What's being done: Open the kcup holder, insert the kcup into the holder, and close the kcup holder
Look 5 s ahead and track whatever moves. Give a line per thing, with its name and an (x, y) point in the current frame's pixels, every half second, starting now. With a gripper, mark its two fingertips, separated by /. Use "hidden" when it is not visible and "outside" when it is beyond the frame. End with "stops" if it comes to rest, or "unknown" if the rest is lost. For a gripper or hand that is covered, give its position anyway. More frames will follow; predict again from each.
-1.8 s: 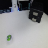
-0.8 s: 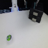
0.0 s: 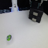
black k-cup holder drawer with silver handle: (36, 13) (36, 13) (36, 13) (36, 13) (36, 13) (36, 13) (36, 14) (35, 15) (35, 17) hidden hidden
robot gripper: (31, 7)/(38, 8) (33, 8)/(39, 10) (33, 12)/(39, 14) (33, 13)/(39, 15) (33, 14)/(38, 15) (33, 14)/(38, 16) (32, 17)/(37, 18) (32, 19)/(37, 20) (31, 22)/(37, 24) (29, 23)/(35, 27) (26, 24)/(33, 29)

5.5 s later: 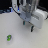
white k-cup with green lid: (9, 39) (9, 39) (9, 39) (9, 39) (9, 39) (9, 39) (10, 38) (11, 34) (15, 25) (22, 17) (28, 11)
robot gripper: (24, 25)/(32, 32) (18, 27)/(23, 36) (12, 29)/(15, 39) (8, 32)/(9, 43) (8, 35)/(7, 45) (9, 36)/(8, 44) (10, 35)/(9, 41) (11, 32)/(11, 38) (15, 23)/(16, 29) (21, 15)/(24, 20) (27, 10)/(31, 13)

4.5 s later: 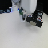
white k-cup with green lid: (22, 17) (28, 11) (33, 9) (37, 8) (37, 10) (36, 11) (36, 13) (36, 13) (37, 12) (36, 13) (36, 13)
robot gripper: (21, 15)/(24, 20) (27, 10)/(31, 13) (31, 8)/(36, 10) (34, 8)/(39, 10) (35, 9)/(39, 11) (34, 11)/(38, 13) (33, 13)/(38, 14) (34, 13)/(38, 15) (34, 11)/(39, 13) (34, 13)/(38, 14) (34, 13)/(38, 15)

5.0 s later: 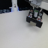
white k-cup with green lid: (36, 13) (36, 13) (36, 13) (36, 13) (36, 13) (36, 13) (36, 13) (36, 12) (36, 13) (36, 14) (35, 16)
robot gripper: (34, 13)/(38, 15) (34, 13)/(38, 15) (34, 13)/(38, 15) (34, 13)/(38, 14) (34, 13)/(38, 14) (34, 13)/(38, 14) (34, 13)/(38, 14) (34, 12)/(38, 13) (34, 13)/(38, 14) (33, 14)/(38, 16) (33, 15)/(38, 16)

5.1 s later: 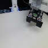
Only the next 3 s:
black k-cup holder drawer with silver handle: (35, 18) (35, 18) (35, 18) (35, 18) (35, 18) (35, 17) (35, 16)
robot gripper: (33, 15)/(38, 16) (33, 13)/(41, 15) (31, 13)/(40, 15) (31, 19)/(40, 22) (31, 21)/(40, 26) (32, 21)/(40, 25) (33, 21)/(40, 23)

